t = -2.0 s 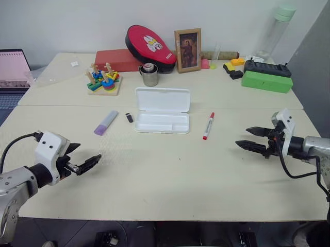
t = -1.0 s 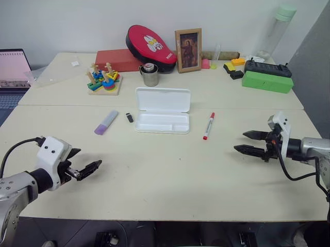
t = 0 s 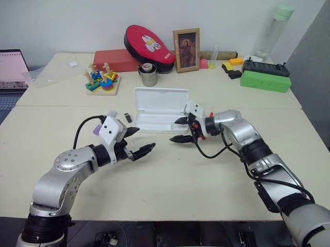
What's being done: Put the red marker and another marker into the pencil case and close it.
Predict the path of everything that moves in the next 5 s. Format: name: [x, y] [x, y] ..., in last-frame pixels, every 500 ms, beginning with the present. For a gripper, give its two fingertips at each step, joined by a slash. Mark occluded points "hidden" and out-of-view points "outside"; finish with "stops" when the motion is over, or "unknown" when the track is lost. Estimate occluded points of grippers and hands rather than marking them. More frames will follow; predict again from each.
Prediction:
white plastic pencil case: [162, 111] [162, 112] [161, 127] [160, 142] [157, 146] stops
red and white marker: [209, 126] [209, 126] [209, 126] [209, 126] [209, 126] [209, 126] [210, 126] [213, 127] [211, 101] [187, 96] [158, 146]
left gripper: [140, 129]/[156, 144] [142, 128]/[158, 143] [135, 139]/[151, 156] [128, 150]/[144, 168] [130, 147]/[145, 165] [146, 139]/[160, 160] [164, 122]/[179, 143] [177, 109]/[193, 130] [168, 104]/[185, 124] [144, 109]/[162, 127] [113, 147]/[132, 163]
right gripper: [174, 122]/[169, 139] [171, 132]/[169, 139] [174, 147]/[173, 152] [175, 163]/[174, 166] [170, 168]/[170, 172] [198, 129]/[191, 144] [207, 129]/[197, 138] [214, 131]/[204, 133] [216, 106]/[208, 109] [195, 101]/[190, 106] [165, 142]/[164, 148]

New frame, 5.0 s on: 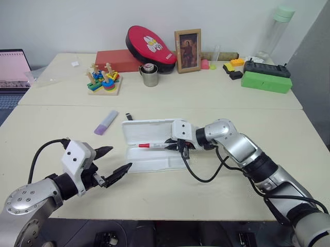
red and white marker: [158, 146] [159, 153] stops
purple highlighter: [106, 122] [106, 122] [106, 122] [106, 122] [104, 119] [109, 114] [148, 146] [148, 161] [147, 164] stops
left gripper: [113, 147]/[132, 163] [110, 142]/[130, 156] [99, 132]/[119, 142] [89, 122]/[109, 127] [96, 124]/[110, 127] [102, 121]/[112, 122] [138, 145]/[143, 156] [141, 157]/[144, 168] [140, 159]/[142, 171] [137, 160]/[138, 171] [139, 137]/[146, 158]
right gripper: [165, 142]/[164, 148] [162, 139]/[161, 151] [162, 111]/[157, 129] [163, 82]/[154, 107] [166, 83]/[156, 107] [173, 87]/[165, 112] [189, 101]/[185, 127] [188, 113]/[185, 139] [188, 116]/[184, 142] [188, 118]/[184, 144] [188, 113]/[183, 139]

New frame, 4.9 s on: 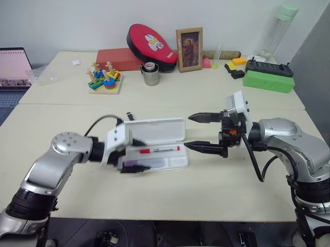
small black USB drive: [129, 118] [129, 118] [129, 118] [129, 118] [129, 118] [124, 112] [131, 65] [171, 146] [175, 154] [175, 162] [175, 164]
left gripper: [146, 145]/[151, 168] [107, 108]/[125, 117] [111, 109]/[130, 113] [123, 117]/[139, 120] [127, 118]/[136, 119] [120, 114]/[127, 115] [127, 68]/[133, 71] [168, 144]/[172, 147] [172, 151]/[176, 156] [175, 153]/[178, 164] [158, 114]/[170, 133]
right gripper: [188, 118]/[184, 144] [188, 94]/[179, 117] [185, 86]/[175, 107] [184, 86]/[172, 107] [183, 86]/[172, 107] [183, 87]/[172, 108] [198, 83]/[192, 108] [210, 108]/[203, 132] [206, 119]/[198, 142] [204, 123]/[196, 147] [195, 89]/[184, 110]

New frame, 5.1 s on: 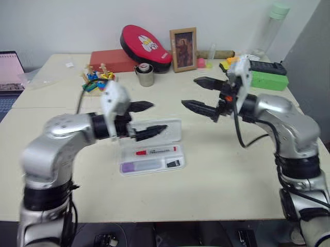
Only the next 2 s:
white plastic pencil case: [154, 146] [154, 146] [153, 151] [153, 156] [153, 158]
left gripper: [154, 104]/[168, 126] [92, 129]/[114, 142] [98, 129]/[119, 144] [104, 129]/[123, 146] [108, 126]/[127, 143]
right gripper: [193, 80]/[181, 101] [163, 98]/[158, 105] [164, 120]/[160, 125] [164, 141]/[162, 145] [166, 148]/[165, 151]

